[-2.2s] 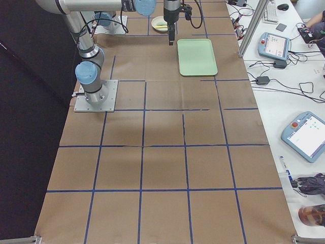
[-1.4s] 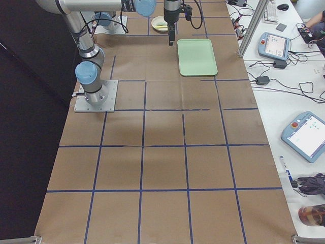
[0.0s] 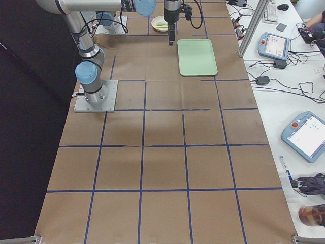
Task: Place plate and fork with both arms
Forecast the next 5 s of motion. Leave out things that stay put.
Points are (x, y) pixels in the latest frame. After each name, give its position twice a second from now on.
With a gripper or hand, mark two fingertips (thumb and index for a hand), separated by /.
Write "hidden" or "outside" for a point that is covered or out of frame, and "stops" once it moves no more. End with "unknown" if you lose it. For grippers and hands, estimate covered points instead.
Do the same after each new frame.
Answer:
white round plate: (163, 23) (163, 23) (163, 23) (163, 23) (163, 23) (163, 23) (163, 23) (163, 23) (164, 23) (166, 23) (171, 26)
yellow plastic fork: (164, 26) (164, 26) (164, 26) (164, 26) (164, 26) (164, 26) (164, 26) (164, 26) (165, 26) (167, 26) (172, 29)
pale green spoon: (165, 24) (165, 24) (165, 24) (165, 24) (165, 24) (165, 24) (165, 24) (165, 24) (165, 24) (167, 24) (173, 26)
robot's left gripper: outside outside/(161, 0) (164, 1)/(163, 6) (167, 6)/(165, 10) (167, 11)/(165, 14) (166, 14)/(165, 16) (166, 16)/(165, 17) (165, 17)/(165, 18) (165, 17)/(165, 17) (167, 16)/(167, 16) (171, 18)/(171, 18)

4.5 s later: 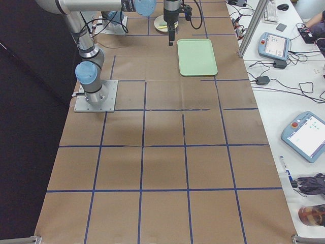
white round plate: (166, 23) (172, 26) (179, 32) (186, 39) (192, 45) (197, 50) stops
yellow plastic fork: (167, 26) (173, 29) (180, 35) (187, 43) (193, 49) (199, 54) stops
pale green spoon: (168, 24) (173, 26) (180, 32) (188, 39) (194, 45) (199, 51) stops
robot's left gripper: (167, 16)/(167, 16) (171, 18)/(171, 18) (178, 24)/(178, 24) (186, 31)/(186, 31) (195, 40)/(195, 40) (200, 45)/(200, 45) (197, 44)/(197, 44) (196, 44)/(196, 44) (194, 36)/(194, 39) (187, 12)/(187, 18) outside

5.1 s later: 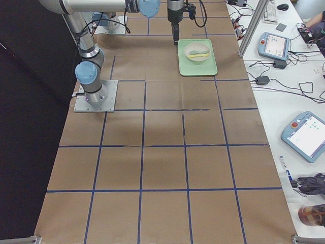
robot's right gripper: (175, 35)/(176, 45) (187, 33)/(189, 43) (198, 33)/(200, 42) (200, 39)/(202, 47) (198, 45)/(200, 51) (196, 48)/(197, 52) (195, 51)/(196, 54) (196, 53)/(197, 56) (196, 54)/(197, 57) stops

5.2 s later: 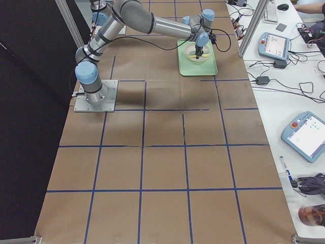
yellow plastic fork: (199, 56) (199, 56) (199, 56) (199, 55) (199, 56) (198, 59) (196, 62) (197, 66) (198, 67) stops
person's hand: outside (307, 20)/(300, 17) (315, 17)/(312, 15) (317, 20)/(314, 20) (316, 22)/(313, 23) stops
robot's right gripper: (196, 55)/(197, 59) (196, 55)/(197, 59) (196, 56)/(197, 58) (196, 56)/(197, 58) (197, 53)/(197, 54) (195, 50)/(195, 51) (192, 59)/(193, 61) (195, 67)/(195, 69) (196, 68)/(196, 70) (197, 60)/(197, 68) (190, 46)/(191, 55)

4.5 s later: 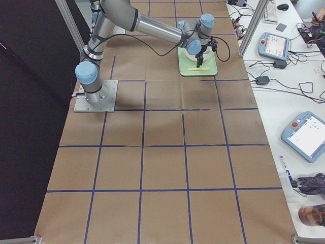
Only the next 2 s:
robot's right gripper: (197, 59)/(197, 67) (190, 45)/(191, 55) (173, 39)/(174, 49) (169, 37)/(169, 48) (169, 38)/(170, 48)

